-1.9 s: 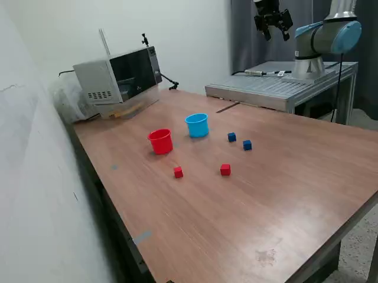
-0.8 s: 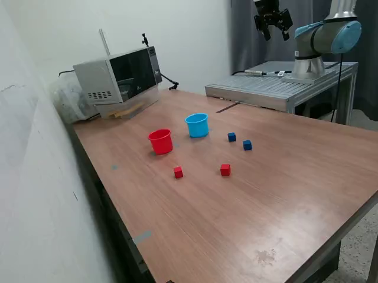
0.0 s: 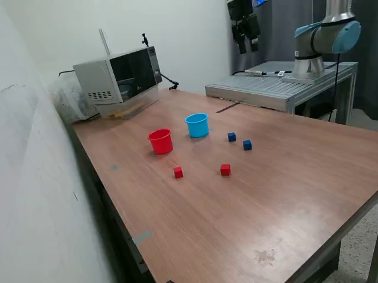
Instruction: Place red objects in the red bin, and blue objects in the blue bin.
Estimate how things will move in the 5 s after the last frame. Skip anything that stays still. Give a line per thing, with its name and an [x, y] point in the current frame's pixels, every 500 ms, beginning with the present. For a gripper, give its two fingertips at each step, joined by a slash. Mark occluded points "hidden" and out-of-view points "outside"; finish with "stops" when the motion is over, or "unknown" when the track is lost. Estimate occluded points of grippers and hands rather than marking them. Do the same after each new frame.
small blue cube: [232, 137] [232, 137] [232, 137] [232, 137] [231, 136] [226, 132] [222, 127] [209, 113] [197, 101] [197, 104] hidden
gripper: [244, 54]/[255, 52] [228, 90]/[234, 94] [229, 113]/[236, 120] [236, 127]/[244, 135] [234, 129]/[241, 138] [233, 135]/[236, 139] [229, 137]/[229, 137] [206, 110]/[206, 110] [196, 101]/[196, 101] [198, 107]/[198, 107] [195, 102]/[194, 109]

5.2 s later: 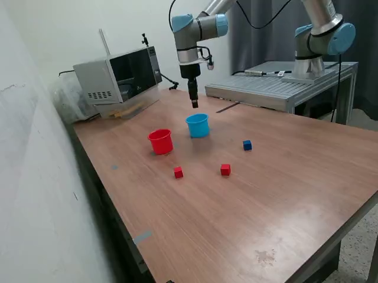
small blue cube: [247, 145] [247, 145] [247, 145] [247, 145] [247, 145] [245, 144] [244, 143] [218, 118] [198, 102] [196, 102] hidden
gripper: [197, 100]/[197, 108] [221, 94]/[228, 100] [247, 102]/[259, 107] [249, 122]/[258, 131] [249, 134]/[257, 144] [249, 144]/[249, 144] [245, 143]/[245, 143] [220, 118]/[220, 118] [195, 101]/[195, 101] [199, 106]/[199, 106] [199, 106]/[199, 111]

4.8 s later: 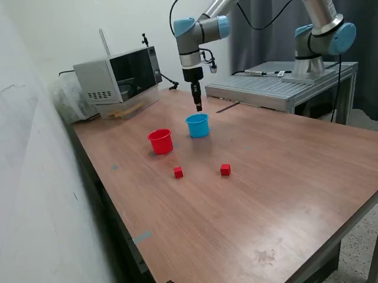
small red cube: [226, 170] [226, 170] [226, 170] [226, 170] [226, 170] [226, 170] [226, 170] [224, 168] [221, 163] [196, 133] [174, 116]
gripper: [200, 109]/[200, 109] [193, 100]/[194, 108] [198, 97]/[207, 104] [205, 119]/[222, 126] [209, 143]/[234, 147] [211, 156]/[238, 158] [212, 165]/[239, 167] [226, 172]/[226, 172] [223, 165]/[223, 165] [199, 133]/[199, 133] [174, 118]/[174, 118]

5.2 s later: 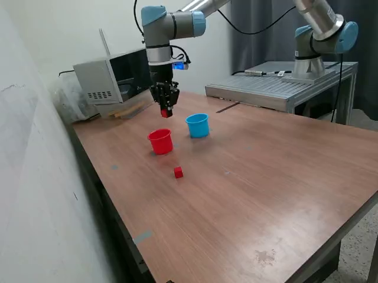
small red cube: [166, 113] [158, 122] [156, 127] hidden hidden hidden hidden hidden hidden hidden hidden
gripper: [168, 116]/[168, 116] [159, 125]/[159, 125] [157, 131]/[157, 131] [146, 119]/[156, 126] [152, 114]/[159, 122] [169, 121]/[176, 127] [171, 127]/[179, 132] [172, 154]/[179, 161] [174, 164]/[180, 174] [177, 165]/[183, 176] [180, 174]/[180, 174]

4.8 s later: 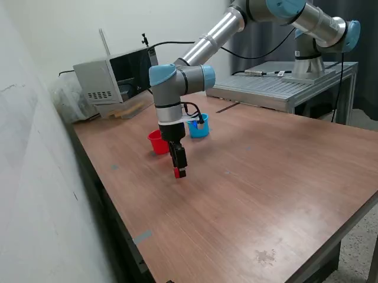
small red cube: [178, 172] [178, 173] [167, 143] [160, 125] [157, 118] [158, 126] hidden hidden hidden hidden hidden
gripper: [177, 166]/[183, 177] [179, 173]/[179, 173] [166, 141]/[166, 141] [158, 116]/[158, 116] [158, 118]/[158, 118] [158, 126]/[158, 126] [158, 123]/[160, 132] [165, 104]/[168, 111] [204, 79]/[214, 84] [239, 57]/[254, 59] [253, 40]/[270, 40]

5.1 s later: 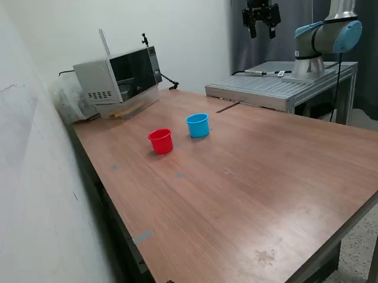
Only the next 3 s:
gripper: [255, 38]/[273, 38] [273, 30]/[291, 29] [275, 28]/[293, 27] stops

